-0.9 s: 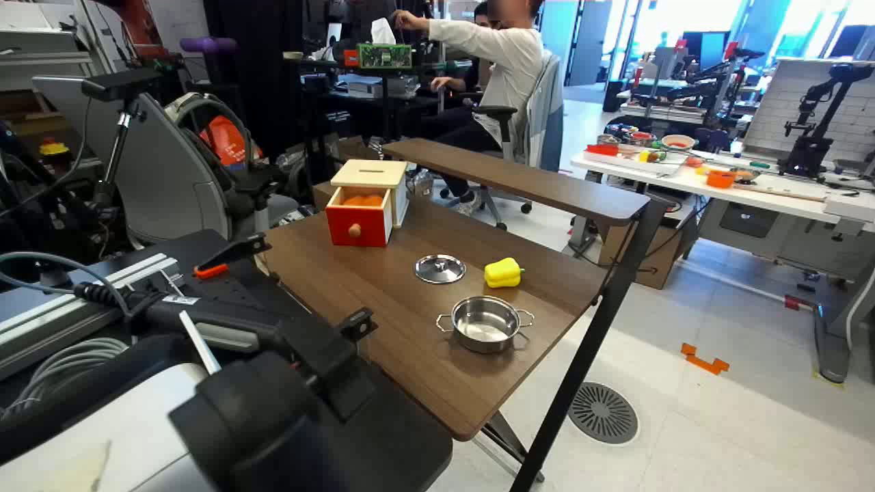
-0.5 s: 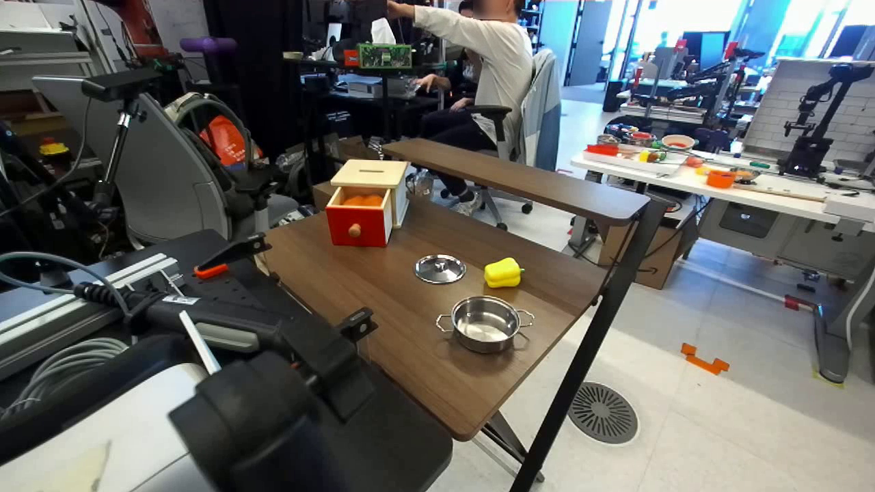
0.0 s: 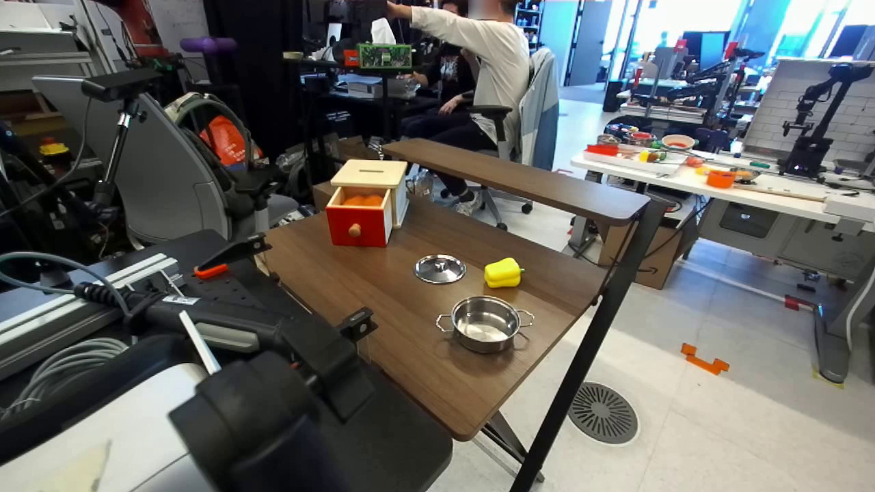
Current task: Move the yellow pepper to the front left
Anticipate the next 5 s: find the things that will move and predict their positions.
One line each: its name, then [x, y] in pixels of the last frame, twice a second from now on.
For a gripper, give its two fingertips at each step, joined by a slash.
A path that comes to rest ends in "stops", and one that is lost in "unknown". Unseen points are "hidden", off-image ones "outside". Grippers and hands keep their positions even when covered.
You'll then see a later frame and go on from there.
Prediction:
yellow pepper: [503, 273] [503, 273] [503, 273] [503, 273] [503, 273] [506, 266] [509, 260] [484, 256] [428, 253] [371, 251] [354, 256]
gripper: outside [361, 80]/[343, 60] [432, 160]/[422, 139] [477, 224]/[468, 204] [509, 254]/[500, 235] [514, 273]/[503, 255] [519, 275]/[513, 265] [527, 250]/[525, 239] [469, 240]/[476, 230] [381, 254]/[393, 243] [349, 262]/[362, 249]

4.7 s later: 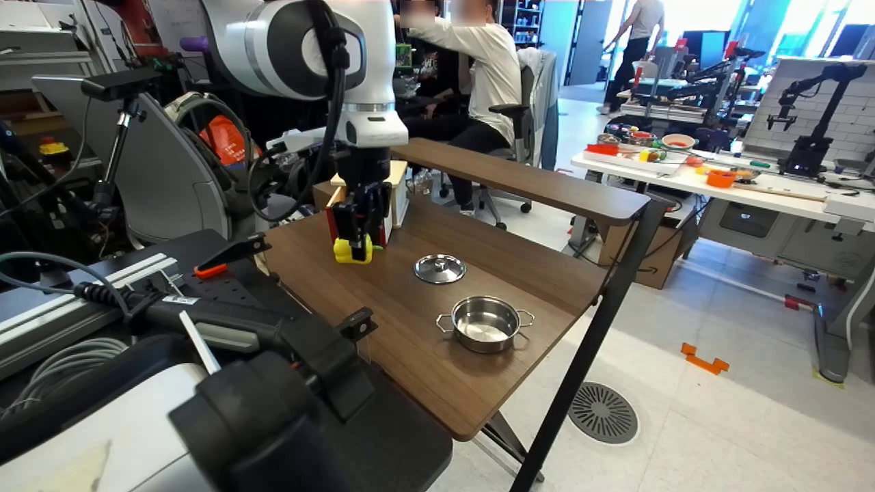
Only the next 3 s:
yellow pepper: [353, 250] [355, 259] [358, 268] [367, 271] stops
gripper: [362, 258]/[375, 246] [351, 265]/[363, 252] [365, 276]/[377, 262] [378, 281]/[390, 265] [390, 271]/[407, 245] [410, 215]/[424, 188] [406, 223]/[420, 196]

